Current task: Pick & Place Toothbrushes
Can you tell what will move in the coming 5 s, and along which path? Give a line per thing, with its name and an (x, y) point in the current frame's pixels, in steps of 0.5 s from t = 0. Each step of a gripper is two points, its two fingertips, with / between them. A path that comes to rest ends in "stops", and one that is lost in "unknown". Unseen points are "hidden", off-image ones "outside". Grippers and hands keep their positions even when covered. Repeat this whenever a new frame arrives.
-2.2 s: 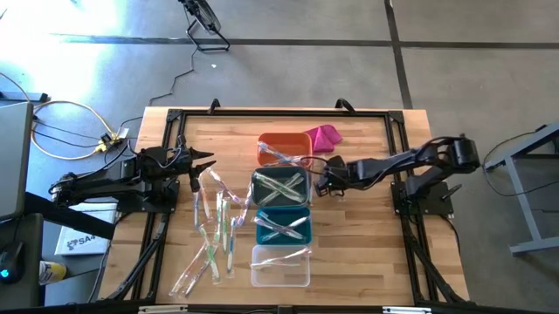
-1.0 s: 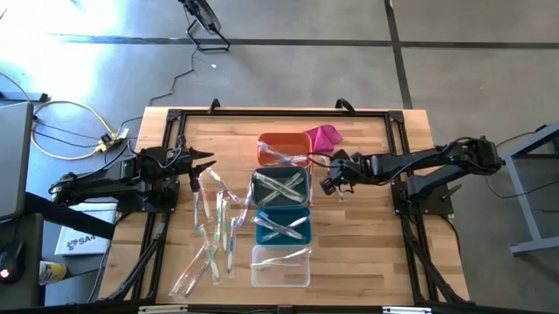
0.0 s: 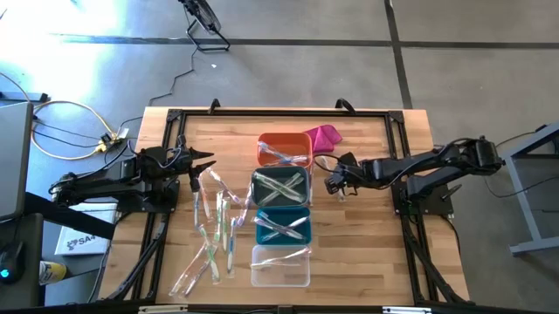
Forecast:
wrapped blue toothbrush: (332, 179) (332, 179) (332, 179) (331, 178) (330, 178) (326, 171) (321, 164) (314, 157) (297, 154) (285, 146) (284, 144)
robot's right gripper: (333, 177)/(339, 175) (331, 178)/(336, 175) (329, 181)/(334, 179) (330, 181)/(334, 179) (332, 184)/(332, 184) (331, 183)/(332, 183) (327, 176)/(327, 176) (318, 161)/(318, 161) (298, 155)/(298, 155) (288, 147)/(288, 147) (283, 148)/(283, 148)

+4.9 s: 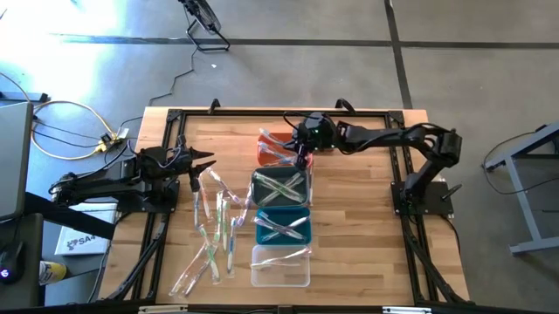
robot's right gripper: (285, 147)/(285, 147) (282, 147)/(282, 146) (284, 146)/(284, 145) (284, 146)/(286, 141) (284, 145)/(284, 143) (282, 152)/(282, 151) (284, 164)/(283, 163) (302, 164)/(302, 164) (329, 168)/(329, 167) (336, 171)/(336, 171) (337, 165)/(337, 165)

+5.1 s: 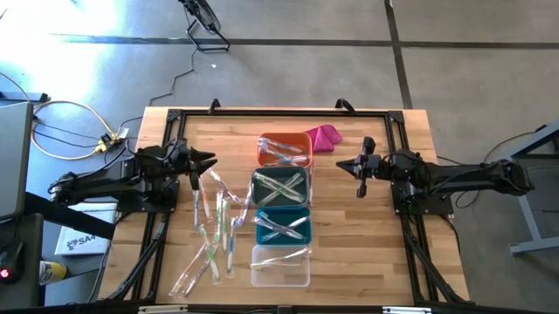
wrapped pink toothbrush: (226, 188) (226, 188) (226, 188) (226, 188) (226, 188) (226, 188) (226, 188) (226, 188) (228, 187) (228, 184) (225, 176)
robot's left gripper: (215, 155)/(217, 160) (226, 159)/(227, 165) (227, 159)/(228, 165) (221, 164)/(220, 170) (219, 170)/(217, 177) (219, 178)/(217, 185) (223, 179)/(220, 186) (224, 176)/(222, 182) (225, 178)/(223, 184) (224, 181)/(223, 183) (222, 179)/(222, 180)

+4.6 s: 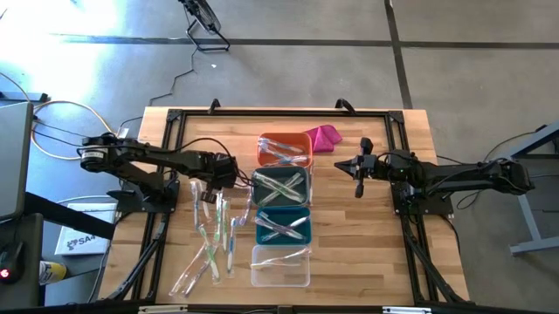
wrapped pink toothbrush: (228, 183) (224, 174) (222, 166) (219, 157) (231, 154) (255, 166) (274, 190) (282, 208) (283, 214) (285, 221) (292, 230)
robot's left gripper: (223, 182)/(223, 183) (219, 177)/(219, 178) (213, 165)/(213, 166) (211, 158)/(211, 158) (233, 158)/(233, 159) (254, 165)/(254, 165) (274, 194)/(274, 195) (278, 212)/(278, 212) (283, 223)/(283, 224) stops

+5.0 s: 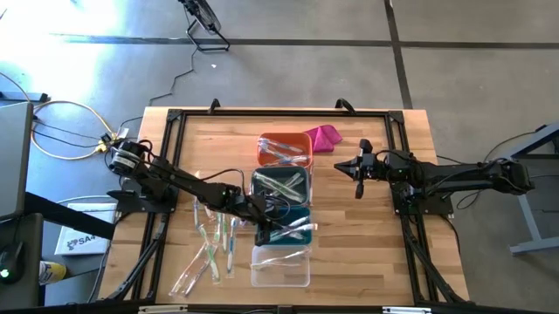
wrapped pink toothbrush: (248, 203) (248, 203) (248, 203) (248, 203) (248, 203) (245, 201) (240, 197) (235, 192) stops
robot's left gripper: (283, 221)/(283, 228) (268, 210)/(269, 211) (245, 202)/(245, 202) (247, 211)/(247, 211) (250, 217)/(250, 217) (248, 214)/(248, 214) (241, 202)/(241, 202) (247, 200)/(247, 200) (230, 184)/(230, 184) (236, 188)/(236, 188) (234, 189)/(234, 189)

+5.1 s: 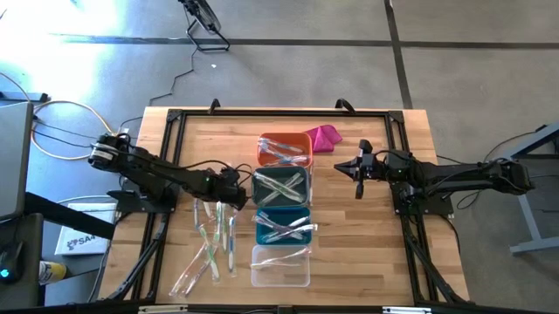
wrapped pink toothbrush: (232, 189) (234, 189) (230, 183) (224, 172) (225, 168) (225, 168) (225, 168) (225, 168) (225, 168) (224, 167) (222, 163)
robot's left gripper: (234, 186)/(234, 186) (235, 182)/(235, 182) (230, 170)/(230, 170) (223, 158)/(223, 158) (224, 155)/(224, 155) (222, 159)/(222, 159) (221, 160)/(224, 161) (221, 161)/(227, 162) (225, 163)/(230, 164) stops

